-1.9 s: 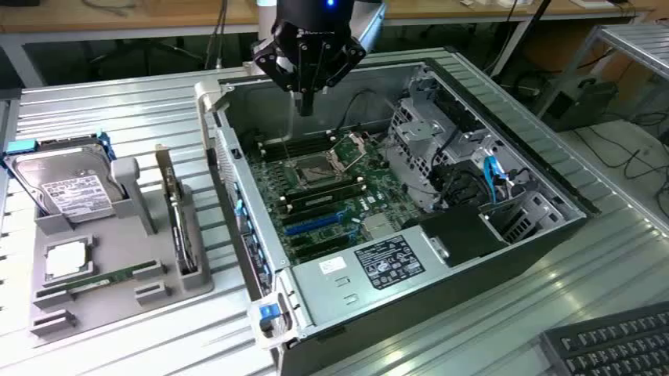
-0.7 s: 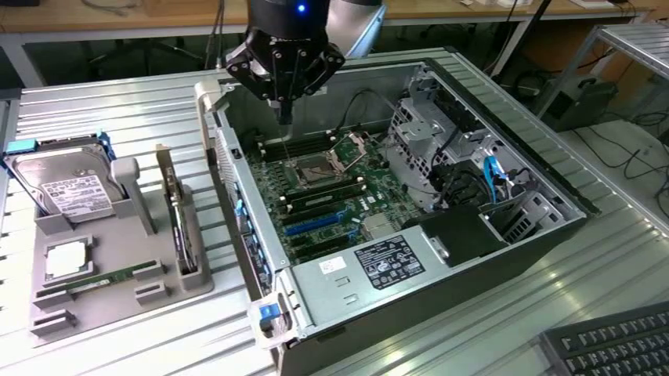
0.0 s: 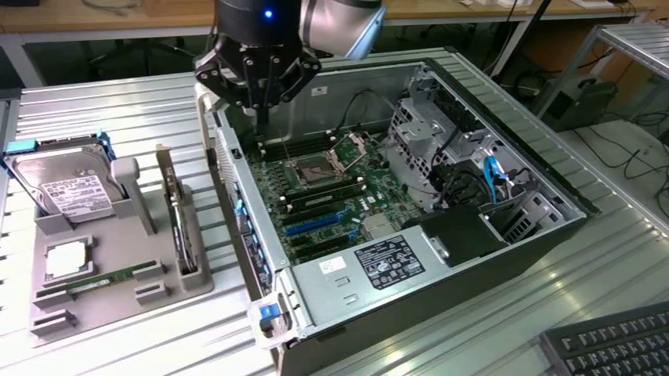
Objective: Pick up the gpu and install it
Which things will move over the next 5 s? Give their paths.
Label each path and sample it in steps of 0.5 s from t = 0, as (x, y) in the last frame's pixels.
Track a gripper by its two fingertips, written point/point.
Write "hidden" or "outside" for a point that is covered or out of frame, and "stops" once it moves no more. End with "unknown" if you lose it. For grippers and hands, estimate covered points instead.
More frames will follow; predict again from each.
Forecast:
gripper: (263, 128)/(262, 128) (241, 136)/(240, 136) (219, 145)/(219, 145) (199, 153)/(199, 153) (178, 162)/(177, 162) (169, 165)/(169, 165) (169, 165)/(169, 165) (171, 165)/(167, 166) (179, 168)/(148, 173) (174, 177)/(143, 182) (176, 184)/(146, 190)

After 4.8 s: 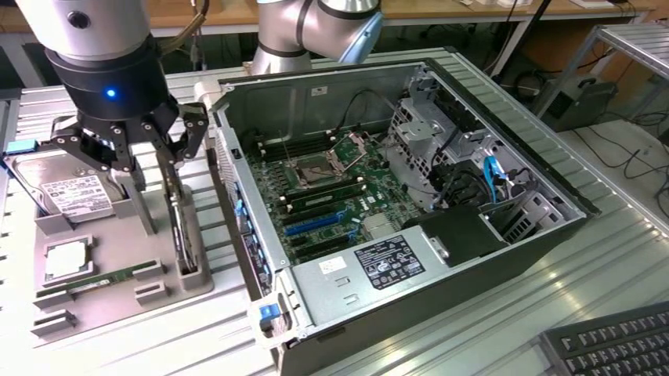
gripper: (176, 182)/(145, 187) (177, 188)/(148, 193) (180, 194)/(151, 200) (185, 199)/(157, 205) (188, 204)/(160, 209) (190, 208)/(162, 213) (190, 213)/(163, 217) stops

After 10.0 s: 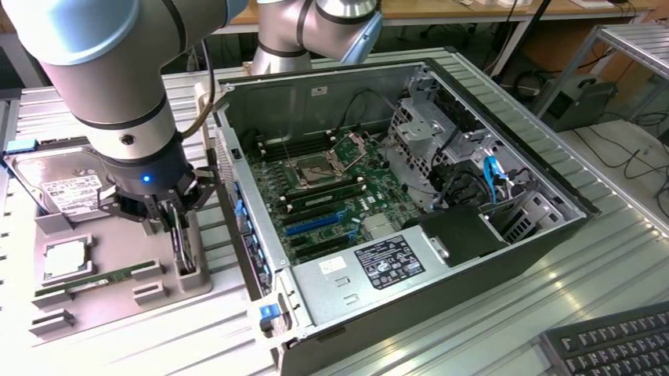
graphics card: (177, 220) (177, 220) (177, 220) (177, 218) (176, 215) (173, 209) (169, 201) (164, 192) (171, 178) (178, 163) (184, 148)
gripper: (184, 225)/(171, 228) (184, 225)/(171, 228) (183, 223)/(171, 226) (183, 221)/(170, 225) (181, 218)/(168, 221) (179, 212)/(166, 215) (175, 200)/(162, 204) (172, 188)/(158, 192) (171, 173)/(156, 177) (176, 158)/(159, 161) (182, 144)/(165, 147)

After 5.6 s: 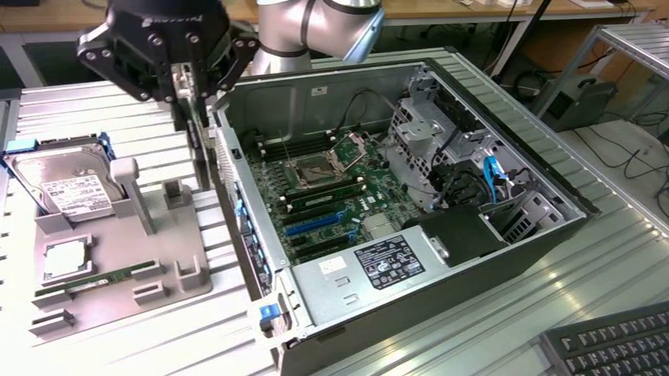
graphics card: (192, 131) (215, 128) (241, 126) (263, 125) (287, 126) (311, 128) (325, 130) (339, 131) (350, 131) stops
gripper: (203, 122)/(186, 124) (224, 113)/(207, 116) (248, 109)/(232, 111) (269, 108)/(254, 110) (292, 112)/(278, 114) (311, 116)/(298, 118) (328, 119)/(316, 121) (346, 122)/(334, 124) (358, 124)/(346, 125) stops

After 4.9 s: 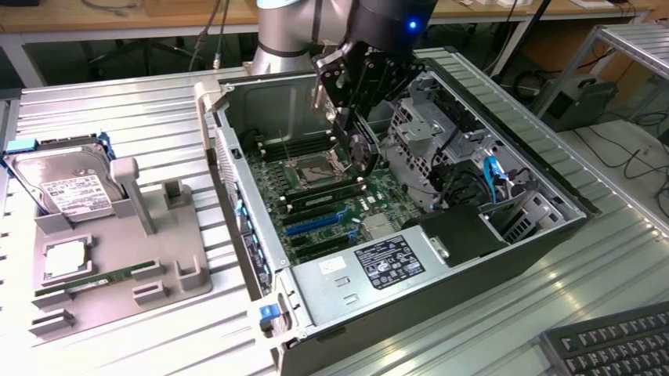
graphics card: (350, 131) (349, 131) (347, 131) (345, 131) (342, 132) (340, 133) (337, 136) (336, 137) stops
gripper: (358, 124)/(346, 125) (357, 124)/(346, 126) (356, 125)/(346, 128) (354, 128)/(345, 132) (352, 131)/(344, 137) (351, 134)/(344, 139) (349, 136)/(343, 143) (348, 138)/(344, 145) stops

